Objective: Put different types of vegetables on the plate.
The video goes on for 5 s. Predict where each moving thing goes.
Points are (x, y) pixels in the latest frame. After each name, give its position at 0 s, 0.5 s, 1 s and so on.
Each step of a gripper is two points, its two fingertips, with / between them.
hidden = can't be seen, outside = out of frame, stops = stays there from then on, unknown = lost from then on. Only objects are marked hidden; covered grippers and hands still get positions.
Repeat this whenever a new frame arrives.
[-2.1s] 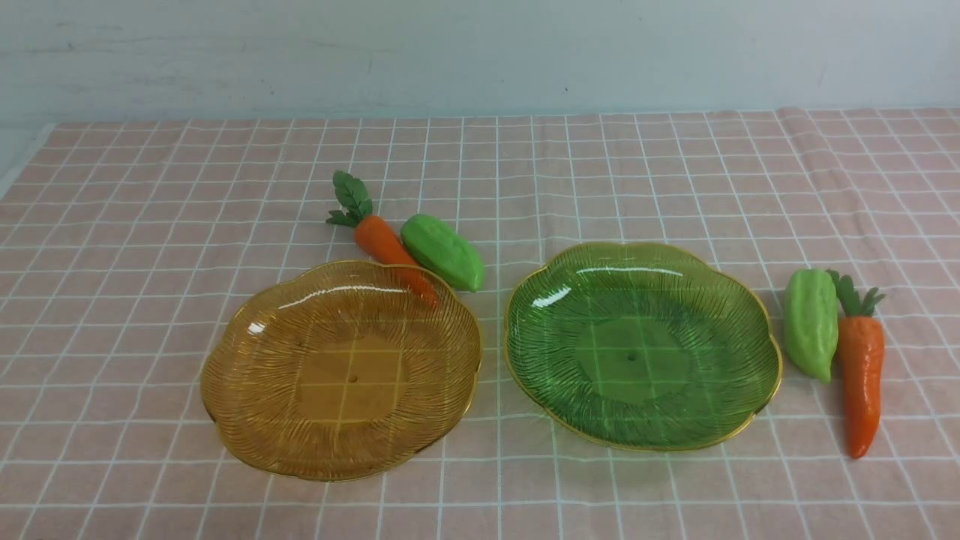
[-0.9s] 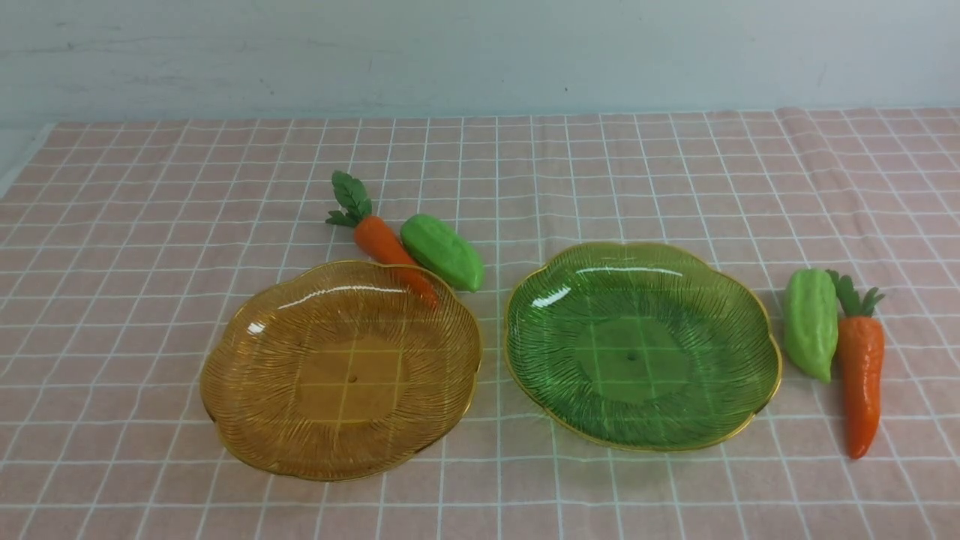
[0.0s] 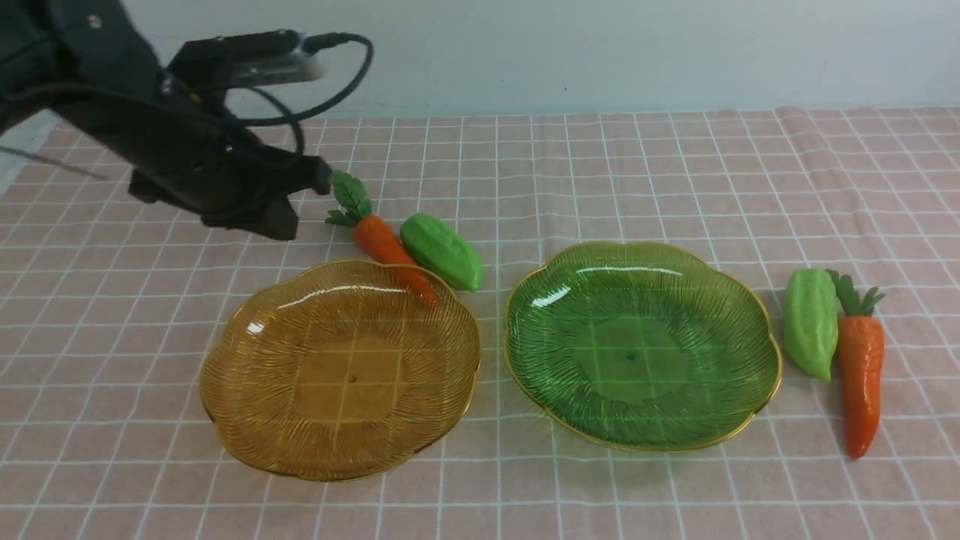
orange carrot: (381, 241) (381, 241) (382, 245) (386, 253) (379, 185) (312, 162) (283, 270) (282, 342) (309, 362) (319, 370) (317, 370)
orange carrot: (859, 361) (859, 361) (859, 361) (859, 361) (859, 361) (859, 361) (859, 361) (859, 361) (890, 281) (744, 282) (483, 338)
robot's left gripper: (361, 192)/(361, 192) (351, 230)/(399, 223) (369, 245)/(401, 236) (377, 178)/(398, 169) (319, 127)/(345, 126) (305, 188)/(332, 190) (289, 295)/(316, 298) (287, 306)/(333, 312) (264, 243)/(266, 243) (189, 243)/(189, 243) (194, 270)/(194, 270)
robot's right gripper: outside outside outside outside outside outside (881, 378)/(932, 383) (846, 422)/(894, 431) (832, 280)/(861, 288) (427, 344)/(450, 345) (454, 321)/(509, 319)

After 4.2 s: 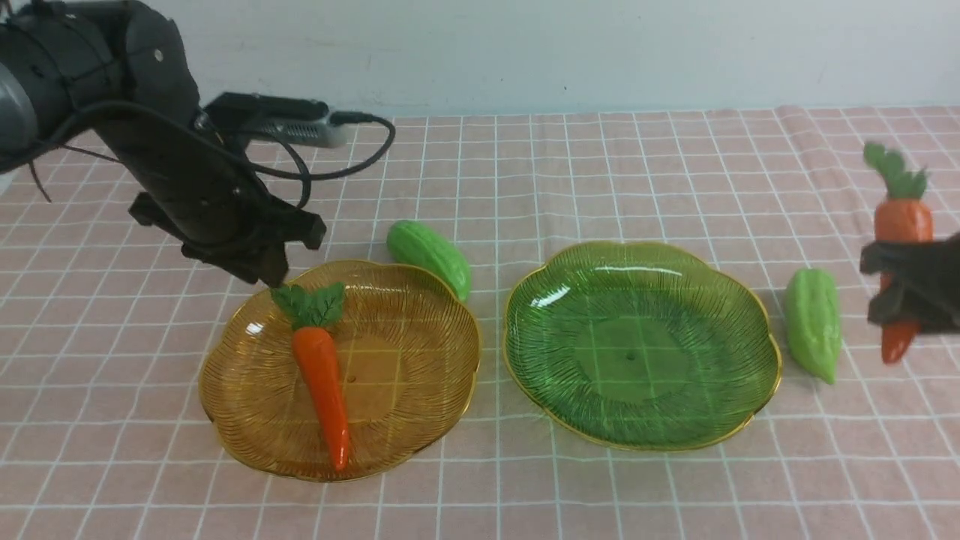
orange carrot: (902, 249) (640, 305) (378, 360) (365, 359) stops
green gourd: (429, 258) (429, 258) (429, 258) (429, 258) (429, 258) (429, 258) (429, 258) (429, 258) (429, 258) (436, 258) (473, 248)
green gourd: (811, 322) (811, 322) (811, 322) (811, 322) (811, 322) (800, 316) (706, 270) (678, 329) (637, 322) (637, 322) (629, 321)
robot's left gripper: (238, 192)/(238, 192) (178, 299)/(178, 299) (253, 266)/(253, 266) (295, 286)/(295, 286) (295, 293)/(295, 293) (394, 200)/(394, 200) (413, 193)/(439, 196) (388, 220)/(453, 215) (400, 248)/(459, 238) (445, 238)/(471, 228) (509, 172)/(541, 171)
robot's right gripper: (634, 294)/(657, 299) (382, 368)/(416, 371) (690, 235)/(740, 225) (797, 288)/(853, 297) (791, 310)/(836, 317) (666, 272)/(708, 273) (652, 298)/(718, 297) (626, 272)/(693, 267) (623, 252)/(687, 247) (621, 251)/(684, 246) (677, 156)/(751, 147)

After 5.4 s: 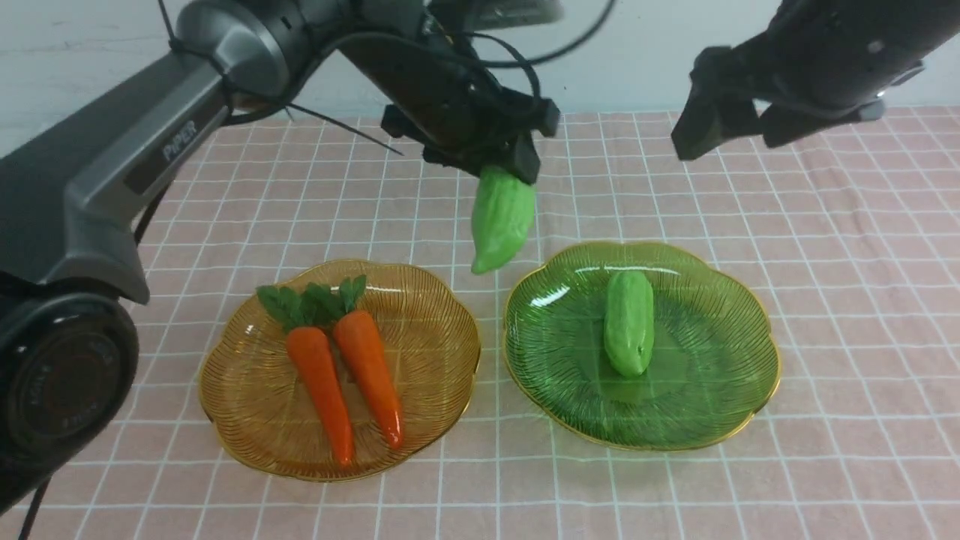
green gourd: (502, 216) (558, 287) (602, 344) stops
green gourd: (629, 321) (641, 322) stops
robot's left gripper: (560, 281)/(599, 287) (535, 238)/(551, 240) (385, 139)/(385, 139) (148, 462)/(148, 462) (24, 476)/(24, 476) (43, 447)/(43, 447) outside outside stops
robot's right gripper: (739, 88)/(825, 83) outside outside outside outside outside outside outside outside outside outside

